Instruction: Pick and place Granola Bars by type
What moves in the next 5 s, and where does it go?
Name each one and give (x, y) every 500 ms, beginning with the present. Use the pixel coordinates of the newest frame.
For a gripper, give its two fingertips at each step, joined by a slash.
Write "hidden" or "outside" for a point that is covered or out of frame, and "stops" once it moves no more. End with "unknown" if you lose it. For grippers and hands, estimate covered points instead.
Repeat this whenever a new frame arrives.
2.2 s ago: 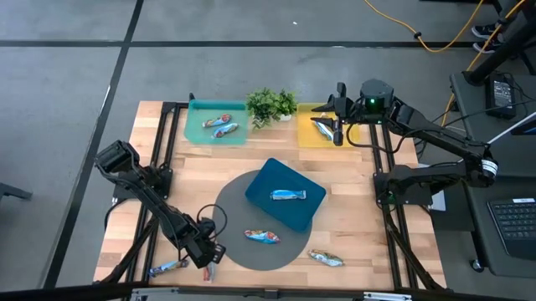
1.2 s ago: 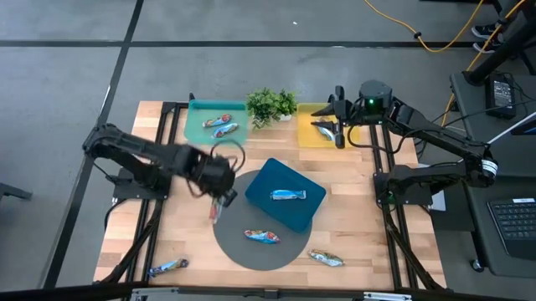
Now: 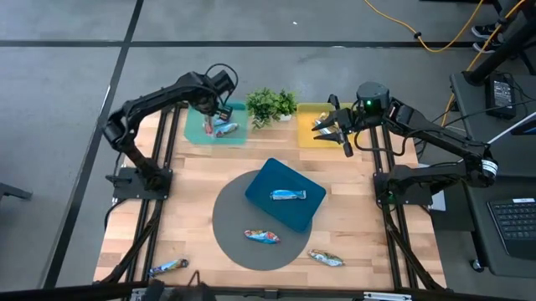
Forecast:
robot's left gripper: (209, 110)/(209, 111) (201, 107)/(201, 107) (203, 112)/(203, 112) (201, 113)/(205, 115) (211, 108)/(217, 110) (218, 152)/(223, 154) (213, 187)/(218, 190) (192, 220)/(194, 226) (176, 240)/(177, 247) (172, 271)/(173, 278) (171, 270)/(174, 280)
robot's right gripper: (314, 138)/(312, 131) (312, 129)/(311, 121) (311, 123)/(311, 115) (311, 122)/(311, 115) (311, 122)/(311, 115) (312, 118)/(313, 111) (313, 116)/(313, 109) (314, 121)/(314, 114) (314, 131)/(313, 125) (302, 161)/(301, 153) (297, 166)/(295, 158)

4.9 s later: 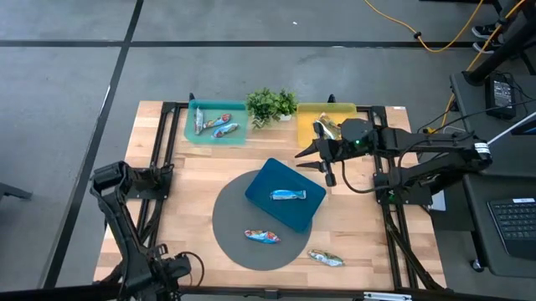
robot's left gripper: (171, 274)/(173, 282) (167, 260)/(173, 277) (168, 259)/(174, 275) (172, 262)/(178, 276) (177, 269)/(178, 271) (194, 246)/(194, 247) (214, 214)/(214, 214) (225, 202)/(225, 202) (265, 170)/(265, 170) (281, 160)/(281, 161) (282, 173)/(282, 174)
robot's right gripper: (297, 166)/(295, 158) (297, 168)/(295, 160) (298, 175)/(296, 168) (298, 175)/(296, 167) (297, 174)/(295, 166) (297, 174)/(295, 166) (297, 174)/(295, 166) (296, 167)/(294, 159) (310, 159)/(309, 150) (322, 153)/(322, 145) (323, 153)/(323, 145)

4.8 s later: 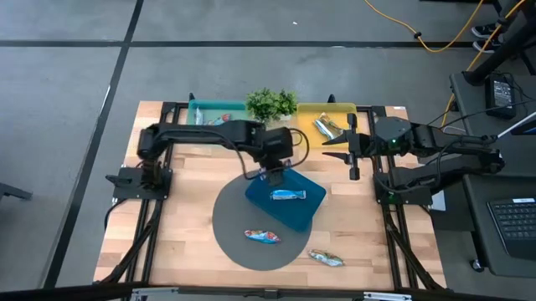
purple and blue granola bar: (273, 171) (275, 178) (274, 184) stops
robot's left gripper: (281, 169)/(282, 170) (282, 176)/(282, 177) (280, 184)/(280, 184) (279, 183)/(280, 185) (280, 179)/(281, 185) (283, 164)/(284, 171) (263, 172)/(262, 181) (248, 208)/(245, 216) (256, 226)/(255, 233) (254, 227)/(255, 239) (256, 230)/(257, 243)
robot's right gripper: (323, 153)/(322, 145) (323, 154)/(323, 146) (323, 154)/(323, 145) (323, 154)/(323, 146) (323, 154)/(323, 146) (324, 154)/(323, 146) (326, 160)/(325, 152) (328, 166)/(327, 158) (331, 178)/(329, 170) (332, 180)/(330, 173) (332, 182)/(330, 174)

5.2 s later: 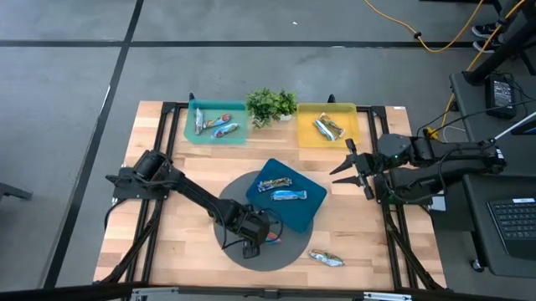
red and blue granola bar: (264, 237) (265, 242) (283, 208) (266, 160) (242, 129) (223, 105) (214, 99) (209, 107) (211, 113) stops
robot's left gripper: (256, 231)/(258, 243) (257, 240)/(257, 242) (272, 213)/(272, 214) (258, 164)/(259, 165) (219, 122)/(220, 123) (212, 101)/(213, 102) (209, 98)/(210, 99) (205, 108)/(206, 108) (205, 116)/(206, 116) (207, 113)/(210, 116) (212, 101)/(217, 107)
robot's right gripper: (333, 182)/(330, 175) (333, 183)/(331, 176) (334, 183)/(331, 176) (334, 183)/(331, 175) (331, 177)/(329, 169) (329, 172)/(328, 165) (328, 168)/(328, 160) (328, 162)/(328, 155) stops

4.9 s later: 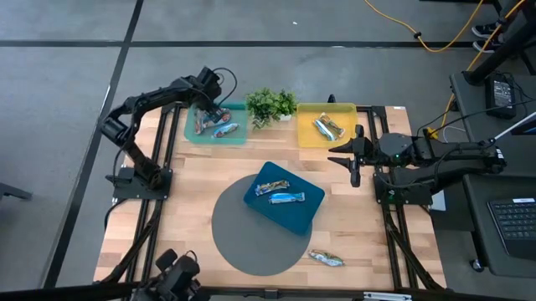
gold and silver granola bar: (326, 258) (326, 258) (326, 258) (326, 258) (326, 258) (326, 258) (327, 260) (330, 252) (336, 205) (343, 159) (339, 132)
robot's left gripper: (209, 105)/(214, 111) (222, 92)/(228, 99) (224, 98)/(230, 104) (226, 99)/(232, 105) (227, 100)/(232, 106) stops
robot's right gripper: (328, 158)/(329, 151) (329, 177)/(327, 169) (339, 215)/(337, 207) (341, 255)/(341, 247) (338, 270)/(344, 252) (336, 269)/(344, 248) (338, 264)/(341, 253) (341, 264)/(342, 262) (347, 237)/(348, 236) (355, 167)/(356, 167) (357, 129)/(358, 129)

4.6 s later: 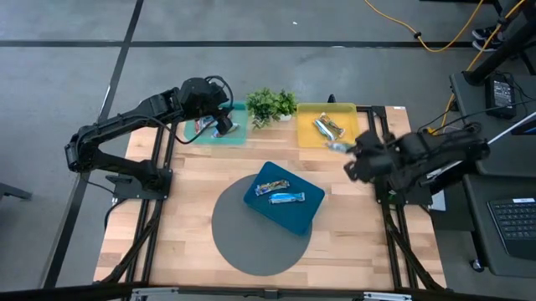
gold and silver granola bar: (343, 148) (337, 128) (331, 114) (324, 121) (320, 125) stops
robot's left gripper: (229, 100)/(234, 107) (231, 99)/(236, 106) (229, 97)/(234, 103) (227, 95)/(233, 101) (227, 96)/(233, 101) (227, 96)/(233, 101) (235, 105)/(240, 111) (239, 131)/(239, 131) (221, 157)/(221, 157) (203, 161)/(203, 161) (213, 173)/(213, 173)
robot's right gripper: (355, 154)/(356, 154) (356, 128)/(357, 127) (342, 116)/(343, 116) (331, 125)/(331, 125) (327, 127)/(328, 126) (327, 127)/(330, 124) (320, 126)/(326, 119) (326, 122)/(327, 120) (321, 134)/(321, 133) (321, 135)/(321, 135) (320, 141)/(320, 141)

